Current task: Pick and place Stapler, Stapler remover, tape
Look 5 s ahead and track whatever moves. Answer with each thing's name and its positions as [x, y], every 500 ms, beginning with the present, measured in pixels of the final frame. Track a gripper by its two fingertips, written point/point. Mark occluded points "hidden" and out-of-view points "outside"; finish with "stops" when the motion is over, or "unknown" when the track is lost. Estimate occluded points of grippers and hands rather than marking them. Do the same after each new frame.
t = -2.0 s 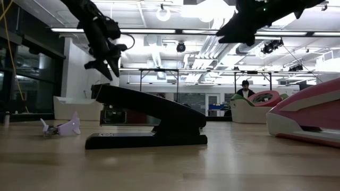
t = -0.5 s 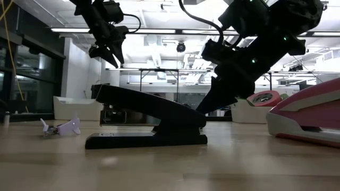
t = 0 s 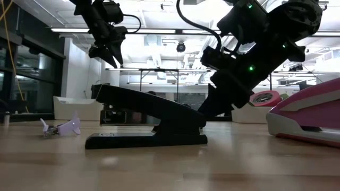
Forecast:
teal staple remover: hidden hidden hidden hidden [167, 99] [163, 80] [160, 62] [157, 49] [158, 45] [159, 44] [160, 42]
robot's left gripper: [117, 68]/[121, 64] [117, 68]/[121, 64] [117, 68]/[121, 64] [117, 68]/[121, 65] [118, 67]/[122, 64] [121, 66]/[124, 64] [136, 56]/[141, 51] [144, 52]/[148, 45] [152, 49]/[156, 42] [155, 45]/[158, 37] [155, 44]/[158, 37]
robot's right gripper: [193, 121]/[197, 118] [191, 127]/[195, 124] [190, 132]/[194, 130] [189, 130]/[191, 129] [176, 107]/[178, 107] [170, 80]/[171, 79] [166, 63]/[166, 61] [162, 50]/[162, 48] [163, 47]/[164, 45] [166, 47]/[166, 44] [165, 43]/[165, 40]

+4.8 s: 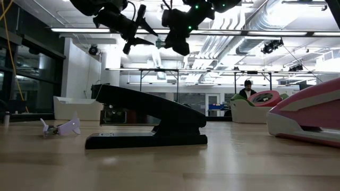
teal staple remover: [160, 44] [159, 40] [157, 37] [156, 36] [154, 36] [156, 38] [157, 46] [167, 37] [167, 36] stops
robot's left gripper: [155, 45]/[158, 37] [155, 44]/[158, 37] [156, 43]/[158, 35] [156, 42]/[159, 34] [158, 37]/[158, 36] [156, 39]/[156, 38] [152, 39]/[153, 38] [153, 39]/[155, 32] [161, 36]/[162, 31] [164, 35]/[165, 29] [164, 36]/[164, 31]
robot's right gripper: [166, 46]/[166, 42] [165, 41]/[164, 38] [162, 38]/[161, 35] [160, 37]/[160, 34] [160, 38]/[160, 34] [163, 41]/[162, 37] [163, 48]/[163, 45] [172, 40]/[173, 40] [174, 37]/[175, 39] [172, 37]/[173, 39] [169, 36]/[169, 38]

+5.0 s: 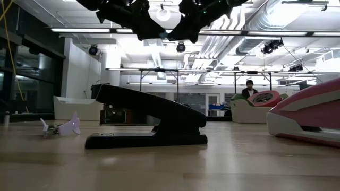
teal staple remover: [164, 36] [161, 36] [161, 36] [161, 36] [161, 36] [164, 43] [144, 57] [118, 72] [94, 85] [85, 97] [83, 101]
robot's left gripper: [164, 36]/[164, 31] [164, 36]/[164, 31] [164, 37]/[164, 31] [163, 37]/[163, 34] [163, 37]/[163, 35] [161, 41]/[162, 40] [145, 59]/[147, 59] [115, 74]/[117, 74] [91, 81]/[94, 81] [83, 96]/[87, 97] [80, 101]/[83, 102]
robot's right gripper: [169, 36]/[169, 38] [167, 37]/[167, 39] [166, 37]/[167, 39] [166, 37]/[167, 39] [166, 37]/[167, 39] [170, 35]/[172, 40] [185, 40]/[188, 44] stops

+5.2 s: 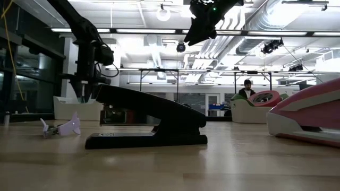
robot's left gripper: [80, 101]/[84, 102] [77, 101]/[86, 102] [75, 101]/[88, 102] [81, 92]/[95, 93] [84, 82]/[99, 82] [84, 71]/[101, 71] [77, 62]/[97, 63] [60, 54]/[85, 57] [46, 53]/[79, 55] [27, 75]/[69, 71] [18, 112]/[68, 104]
robot's right gripper: [185, 42]/[189, 45] [185, 42]/[189, 45] [185, 41]/[189, 45] [185, 42]/[189, 45] [186, 42]/[190, 46] [189, 44]/[191, 47] [193, 46]/[194, 50] [195, 48]/[196, 51] [197, 49]/[198, 53] [201, 53]/[203, 56] [205, 49]/[207, 53]

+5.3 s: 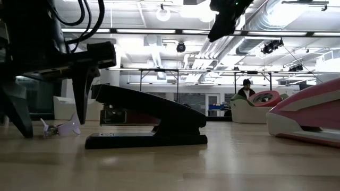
lavender staple remover: [62, 127] [62, 127] [62, 127] [57, 128] [55, 124] [93, 98] [91, 71] [89, 70] [89, 80] [87, 94] [85, 98]
robot's left gripper: [28, 130]/[79, 119] [33, 132]/[80, 123] [33, 135]/[80, 130] [34, 139]/[66, 137] [48, 130]/[60, 130] [89, 99]/[97, 98] [91, 68]/[96, 68] [89, 73]/[93, 73] [87, 81]/[90, 81] [86, 97]/[90, 97] [81, 105]/[85, 105]
robot's right gripper: [208, 38]/[210, 42] [211, 30]/[211, 34] [211, 30]/[211, 34] [211, 30]/[211, 34] [209, 29]/[210, 33] [208, 27]/[208, 31] [206, 25]/[207, 30] [207, 29]/[209, 33] [208, 31]/[212, 35] stops

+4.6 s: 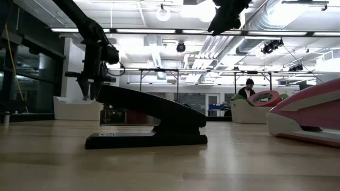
robot's left gripper: [86, 99]/[90, 100] [79, 105]/[83, 106] [79, 104]/[87, 106] [77, 104]/[88, 106] [82, 99]/[96, 100] [103, 85]/[116, 84] [118, 76]/[130, 75] [131, 69]/[139, 64] [137, 59]/[145, 51] [137, 53]/[141, 45] [141, 60]/[145, 57]
robot's right gripper: [208, 32]/[212, 35] [209, 32]/[212, 36] [209, 33]/[213, 36] [211, 34]/[214, 37] [211, 33]/[214, 37] [211, 33]/[213, 37] [212, 34]/[214, 37] [214, 34]/[214, 37] [219, 35]/[218, 39] [228, 37]/[228, 44] [256, 60]/[260, 68]

